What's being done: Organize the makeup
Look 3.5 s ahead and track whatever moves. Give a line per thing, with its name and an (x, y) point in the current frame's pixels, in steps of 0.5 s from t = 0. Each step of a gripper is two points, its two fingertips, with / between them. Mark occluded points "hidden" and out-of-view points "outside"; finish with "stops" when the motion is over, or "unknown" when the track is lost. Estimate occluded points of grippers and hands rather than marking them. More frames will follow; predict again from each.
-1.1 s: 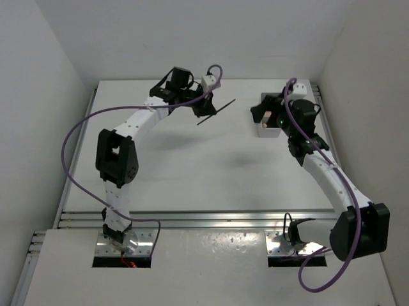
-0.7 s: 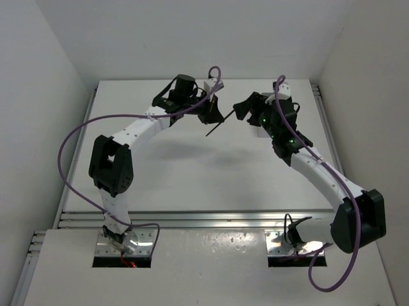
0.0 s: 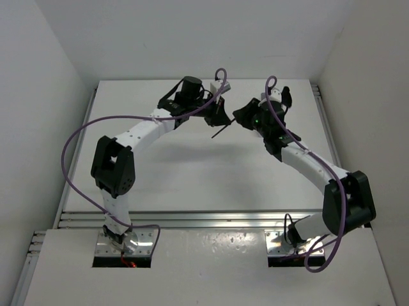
thin black makeup brush: (227, 126) (241, 113) (268, 86) hidden hidden hidden hidden hidden
robot's left gripper: (231, 122)/(231, 122) (219, 112)/(230, 124) (174, 121)/(189, 134) (166, 117)/(182, 129) (157, 118)/(174, 129) (139, 133)/(157, 142) (144, 141)/(162, 148) (144, 141)/(162, 148)
robot's right gripper: (235, 112)/(238, 114) (244, 104)/(245, 104) (276, 68)/(277, 68) (276, 79)/(277, 79) (271, 81)/(292, 84) (319, 123)/(342, 135) (304, 163)/(323, 179) (303, 163)/(322, 179)

